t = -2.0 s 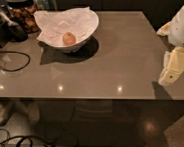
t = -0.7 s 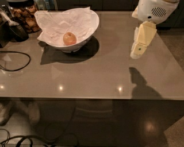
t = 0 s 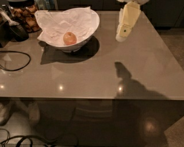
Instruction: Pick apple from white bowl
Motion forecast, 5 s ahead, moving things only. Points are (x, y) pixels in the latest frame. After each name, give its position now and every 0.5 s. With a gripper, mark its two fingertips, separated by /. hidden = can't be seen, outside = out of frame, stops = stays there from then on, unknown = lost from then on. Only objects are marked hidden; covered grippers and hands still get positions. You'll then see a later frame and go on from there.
robot gripper: (120, 39)/(122, 23) (116, 37)/(117, 21) (108, 33)/(110, 18) (100, 30)/(101, 16) (91, 26)/(92, 13) (84, 25)/(85, 12) (77, 23)/(78, 11) (74, 25)/(75, 13) (71, 28)/(72, 17) (70, 32)/(71, 20) (69, 36)/(71, 24)

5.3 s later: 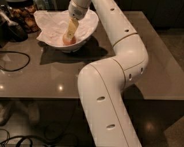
red-yellow apple: (69, 39) (69, 39) (69, 39) (69, 39) (69, 39) (69, 39) (69, 39) (69, 39) (69, 39) (66, 36) (59, 27)
robot gripper: (69, 39)/(70, 27) (69, 39)/(71, 28) (69, 40)/(71, 29) (69, 41)/(71, 30) (68, 43)/(70, 32) (67, 45)/(70, 34) (67, 47)/(69, 35) (67, 46)/(69, 36) (67, 45)/(68, 37) (64, 42)/(66, 34) (57, 33)/(60, 26)

